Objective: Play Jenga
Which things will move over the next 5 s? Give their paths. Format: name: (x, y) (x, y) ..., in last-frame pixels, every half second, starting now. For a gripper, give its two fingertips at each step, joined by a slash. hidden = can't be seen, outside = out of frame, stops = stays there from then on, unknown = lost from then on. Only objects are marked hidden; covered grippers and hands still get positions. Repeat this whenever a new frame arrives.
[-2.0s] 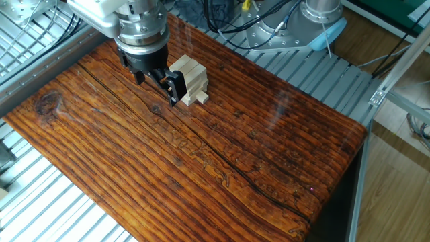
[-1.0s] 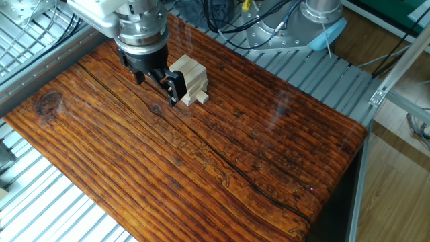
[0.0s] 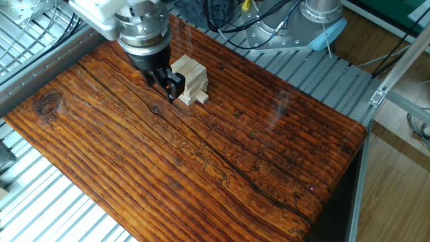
gripper: (168, 89)/(168, 89) (169, 90)/(168, 90) (183, 97)/(182, 97) (202, 92)/(201, 92) (213, 90)/(208, 92) (217, 89)/(206, 95) (227, 77)/(209, 88) (225, 75)/(206, 87) (223, 77)/(204, 88) (222, 80)/(203, 91) (217, 78)/(198, 88)

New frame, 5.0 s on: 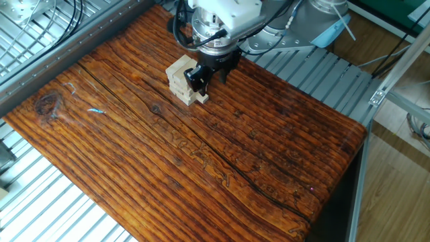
gripper: (222, 79)/(203, 90) (216, 78)/(195, 88) (212, 78)/(192, 89) (211, 79)/(194, 93) (215, 78)/(199, 93) (215, 82)/(198, 95) (215, 85)/(199, 98) (214, 88)/(199, 101) stops

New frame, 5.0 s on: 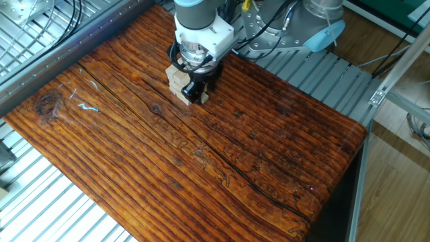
gripper: (213, 89)/(199, 101) (212, 90)/(200, 101) (210, 91)/(200, 100) (209, 92)/(200, 100) (208, 92)/(200, 100) (209, 93)/(201, 101) (210, 94)/(201, 101) stops

